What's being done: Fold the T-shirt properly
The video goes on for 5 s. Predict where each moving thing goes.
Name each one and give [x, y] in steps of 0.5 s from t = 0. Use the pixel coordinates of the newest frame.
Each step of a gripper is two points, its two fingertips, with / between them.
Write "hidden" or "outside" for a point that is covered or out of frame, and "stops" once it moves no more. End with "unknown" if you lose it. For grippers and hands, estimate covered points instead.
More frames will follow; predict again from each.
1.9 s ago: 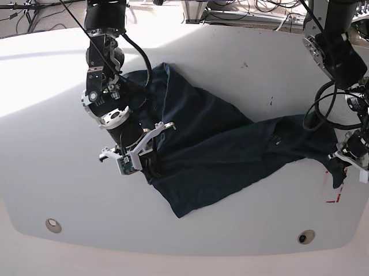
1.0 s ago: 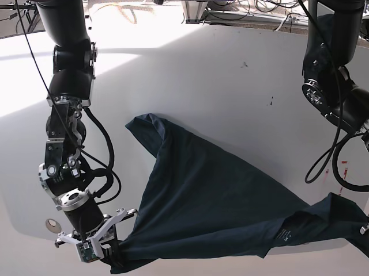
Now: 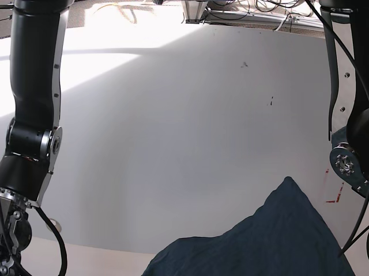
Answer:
dark blue T-shirt: [262, 244] [251, 239] [238, 225] [231, 176] [221, 151] [214, 131] [211, 120] [210, 116] stops
robot's left gripper: outside outside outside [349, 192]/[348, 192] [328, 129]/[327, 129] [323, 91]/[322, 91] [320, 76]/[319, 76] [315, 70]/[312, 70] [319, 72]/[306, 74] [325, 92]/[312, 94] [341, 115]/[328, 117]
robot's right gripper: outside outside [81, 253]/[80, 253] [85, 185]/[84, 185] [95, 141]/[95, 141] [92, 116]/[91, 116] [94, 97]/[93, 97] [104, 92]/[82, 93] [110, 96]/[82, 96] [105, 110]/[80, 105] [104, 111]/[81, 104]

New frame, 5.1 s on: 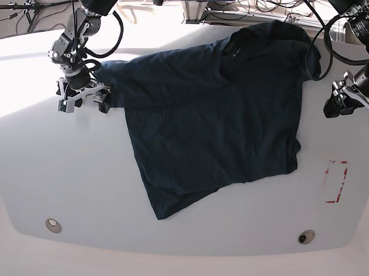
dark blue T-shirt: [210, 114] [210, 114] [210, 114] [210, 114] [210, 113] [210, 113] [210, 113] [211, 113] [217, 113] [226, 120] [226, 139]
robot's left gripper: [343, 119]/[330, 121] [353, 137]/[342, 143] [355, 141]/[344, 147] [355, 140]/[344, 146] [341, 144]/[331, 152] [322, 149]/[306, 162] [301, 154]/[287, 168] [286, 159]/[272, 169] [284, 159]/[282, 160] [316, 168]/[315, 168] [351, 180]/[349, 180]
robot's right gripper: [104, 111]/[81, 104] [116, 109]/[94, 102] [119, 105]/[103, 101] [111, 102]/[110, 102] [105, 97]/[105, 97] [101, 104]/[101, 104] [98, 106]/[98, 105] [98, 106]/[98, 106] [98, 106]/[97, 106] [90, 122]/[89, 122] [62, 174]/[62, 174]

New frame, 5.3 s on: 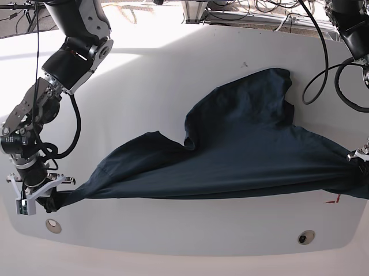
dark blue T-shirt: [226, 151] [235, 193] [244, 235] [239, 230] [223, 181] [217, 142] [219, 123] [220, 113] stops
robot's left gripper: [365, 188]/[363, 188] outside outside outside [344, 191]/[342, 191] [336, 146]/[335, 146] [338, 119]/[337, 119] [337, 104]/[336, 104] stops
robot's right gripper: [52, 205]/[52, 205] [54, 264]/[53, 264] outside outside [52, 204]/[51, 204] [67, 141]/[66, 141] [79, 109]/[78, 109] [88, 90]/[84, 90] [99, 91]/[73, 93] [109, 111]/[81, 113] [137, 128]/[112, 130]

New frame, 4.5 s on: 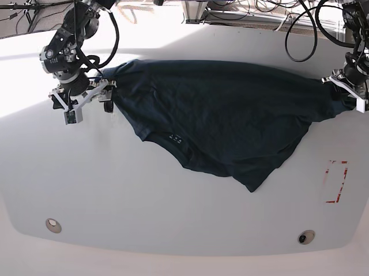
dark blue T-shirt: [221, 111] [221, 111] [221, 111] [222, 111] [218, 115] [207, 137] [200, 184] [198, 226] [201, 199] [204, 172] [209, 142]
robot's left gripper: [338, 104]/[337, 104] [338, 104]/[337, 104] [338, 104]/[337, 105] [338, 105]/[337, 105] [339, 114]/[337, 114] [327, 154]/[326, 154] [331, 211]/[330, 211] [342, 267]/[340, 267] [341, 265]/[340, 266] [325, 210]/[324, 210] [322, 143]/[321, 143]
robot's right gripper: [109, 111]/[81, 113] [137, 128]/[112, 130] [149, 131]/[126, 133] [154, 129]/[140, 131] [137, 129]/[136, 129] [109, 149]/[108, 150] [76, 205]/[75, 205] [44, 260]/[42, 260] [39, 275]/[37, 275] [56, 201]/[54, 201] [78, 137]/[76, 137]

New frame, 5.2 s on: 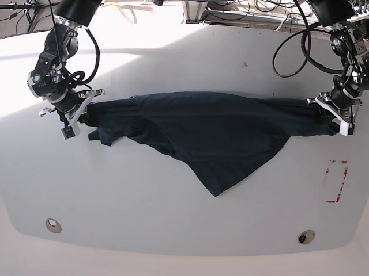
dark blue T-shirt: [212, 129] [213, 119] stops
robot's left gripper: [323, 126]/[322, 126] [334, 104]/[316, 104] [327, 108]/[307, 99] [354, 143]/[333, 136] [317, 179]/[298, 175] [284, 176]/[268, 176] [254, 175]/[238, 175] [240, 172]/[224, 172] [249, 175]/[234, 174] [266, 176]/[251, 177] [254, 175]/[239, 176]
robot's right gripper: [86, 121]/[84, 121] [93, 105]/[91, 105] [98, 108]/[96, 109] [100, 113]/[98, 114] [99, 112]/[97, 113] [99, 113]/[97, 113] [100, 115]/[98, 115] stops

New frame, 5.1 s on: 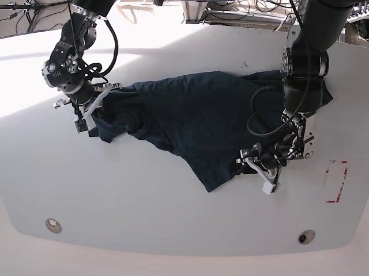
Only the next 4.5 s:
dark blue T-shirt: [213, 117] [213, 117] [214, 116] [217, 124] [219, 157] [221, 195] [222, 233] [229, 240] [231, 235] [225, 210]
robot's left gripper: [248, 175]/[234, 175] [233, 173]/[219, 172] [230, 171]/[229, 171] [266, 189]/[265, 189] [301, 204]/[300, 204] [333, 241]/[333, 241] outside outside outside [364, 244]/[363, 244]
robot's right gripper: [103, 115]/[101, 115] [102, 115]/[101, 115] [102, 117]/[100, 118] [98, 128]/[96, 129] [90, 153]/[88, 154] [71, 195]/[70, 195] [56, 261]/[54, 261] outside outside [43, 238]/[41, 238]

